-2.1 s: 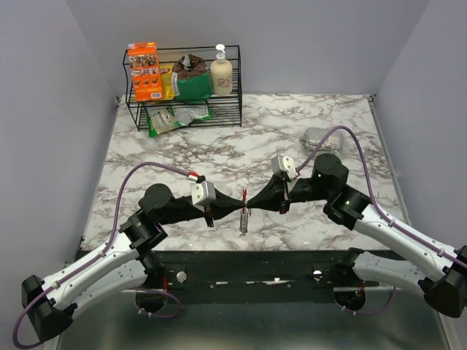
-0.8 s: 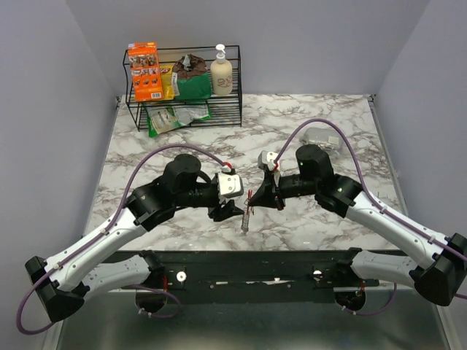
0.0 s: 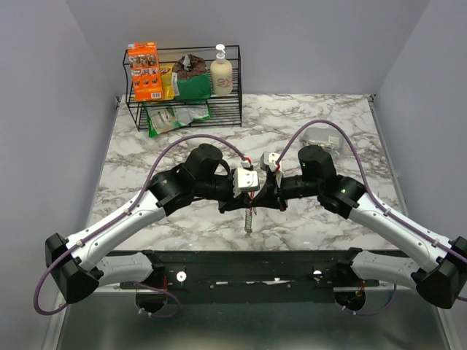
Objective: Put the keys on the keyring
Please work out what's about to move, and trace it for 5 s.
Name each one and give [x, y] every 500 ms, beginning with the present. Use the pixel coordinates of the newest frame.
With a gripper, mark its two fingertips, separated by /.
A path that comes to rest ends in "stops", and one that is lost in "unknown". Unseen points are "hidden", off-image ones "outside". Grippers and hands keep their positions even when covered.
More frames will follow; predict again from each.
small silver key: [255, 210] [255, 210] [254, 206] [257, 200] stops
robot's left gripper: [252, 202]/[252, 205] [252, 203]/[252, 203] [251, 203]/[251, 203] [252, 198]/[252, 198] [251, 195]/[251, 195] [253, 196]/[253, 196] stops
robot's right gripper: [251, 204]/[251, 204] [252, 204]/[252, 204] [251, 205]/[252, 196] [257, 194]/[263, 172] [265, 203]/[264, 179] [263, 204]/[260, 186] [260, 196]/[259, 191] [262, 194]/[262, 194] [262, 196]/[262, 196] [262, 197]/[262, 197] [266, 207]/[267, 183]

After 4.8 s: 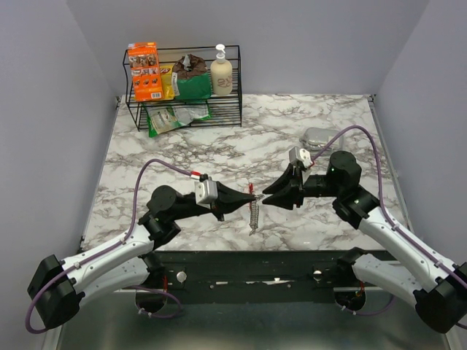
robot's left gripper: [256, 197]/[256, 197] [255, 198]/[255, 198] [255, 199]/[255, 199] [256, 198]/[256, 198] [256, 195]/[256, 199] [249, 189]/[252, 202] [252, 193]/[253, 205] [254, 194]/[254, 200] [254, 197]/[254, 198] stops
robot's right gripper: [263, 201]/[263, 192] [266, 206]/[264, 184] [262, 202]/[260, 189] [258, 199]/[258, 199] [257, 195]/[257, 195] [256, 195]/[256, 195] [255, 198]/[255, 198] [254, 198]/[254, 198] [254, 198]/[254, 198] [255, 197]/[255, 197] [256, 202]/[256, 183]

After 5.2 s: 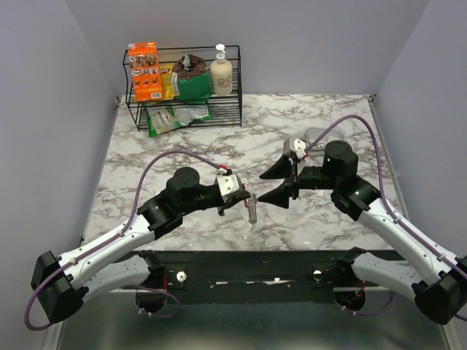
robot's right gripper: [258, 199]/[259, 178] [259, 200]/[260, 178] [258, 198]/[257, 183] [256, 194]/[256, 192] [256, 194]/[256, 194] [256, 195]/[256, 195] [255, 195]/[255, 195] [255, 196]/[255, 195] [260, 205]/[259, 184] [255, 200]/[252, 188] [252, 197]/[252, 197]

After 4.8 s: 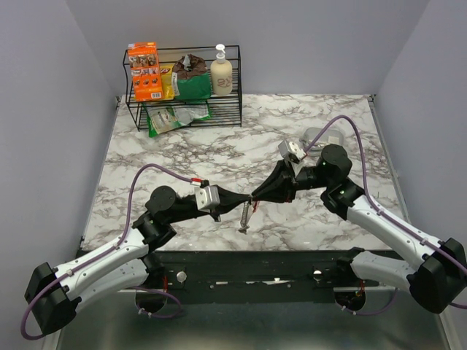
small silver key: [253, 204] [253, 204] [254, 202] [256, 202] [257, 203] [258, 204] [258, 205] [257, 205] [255, 200] [256, 197] [257, 194]
robot's left gripper: [251, 197]/[251, 197] [251, 197]/[251, 197] [246, 179]/[251, 200] [248, 186]/[251, 204] [253, 189]/[254, 197] [254, 194]/[254, 194] [255, 196]/[255, 196] [252, 200]/[252, 200] [251, 193]/[251, 193] [251, 190]/[251, 190] [251, 189]/[251, 189]
robot's right gripper: [252, 197]/[252, 194] [252, 197]/[252, 197] [252, 193]/[252, 193] [255, 194]/[255, 194] [255, 196]/[255, 196] [256, 196]/[256, 196] [256, 197]/[256, 197] [257, 196]/[259, 184] [259, 195]/[263, 173] [262, 193]/[267, 169] [262, 196]/[262, 179]

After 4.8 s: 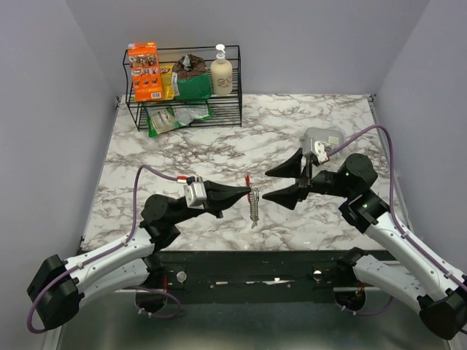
small silver key: [257, 195] [257, 194] [257, 195] [257, 198] [257, 200] [256, 201] [257, 204] [257, 204] [257, 205] [258, 206] [259, 202]
robot's left gripper: [251, 188]/[251, 188] [251, 189]/[251, 189] [252, 190]/[252, 190] [252, 191]/[252, 191] [252, 191]/[252, 191] [254, 190]/[254, 190] [254, 192]/[254, 192] [255, 192]/[255, 192] [255, 192]/[255, 192] [254, 193]/[254, 193] [250, 178]/[255, 199]
robot's right gripper: [263, 195]/[265, 173] [261, 192]/[260, 186] [260, 191]/[260, 191] [260, 192]/[260, 192] [259, 193]/[259, 193] [258, 194]/[258, 194] [265, 201]/[264, 183] [259, 199]/[258, 186] [256, 194]/[255, 192] [256, 195]/[256, 195] [257, 192]/[257, 192]

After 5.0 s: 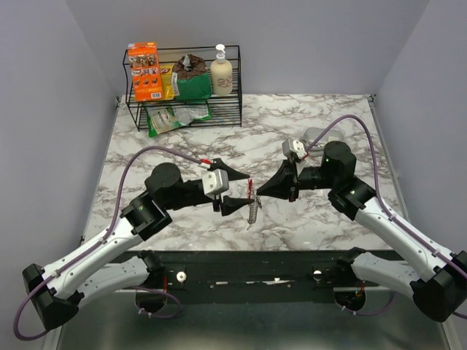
small silver key: [259, 202] [260, 201] [260, 201] [260, 202] [258, 201] [259, 197] [260, 193] [263, 192] [264, 194] [263, 196] [263, 198]
robot's left gripper: [250, 178]/[255, 199] [256, 187]/[257, 202] [258, 193]/[258, 194] [256, 196]/[256, 196] [254, 194]/[254, 194] [253, 191]/[253, 191] [253, 187]/[253, 187] [258, 186]/[258, 186] [259, 188]/[259, 188] stops
robot's right gripper: [257, 192]/[257, 192] [258, 192]/[258, 192] [259, 192]/[259, 192] [259, 194]/[259, 190] [261, 196]/[265, 176] [267, 187]/[272, 167] [270, 200]/[267, 179] [267, 195]/[265, 183] [266, 189]/[265, 185] [265, 188]/[265, 188] [263, 189]/[263, 189]

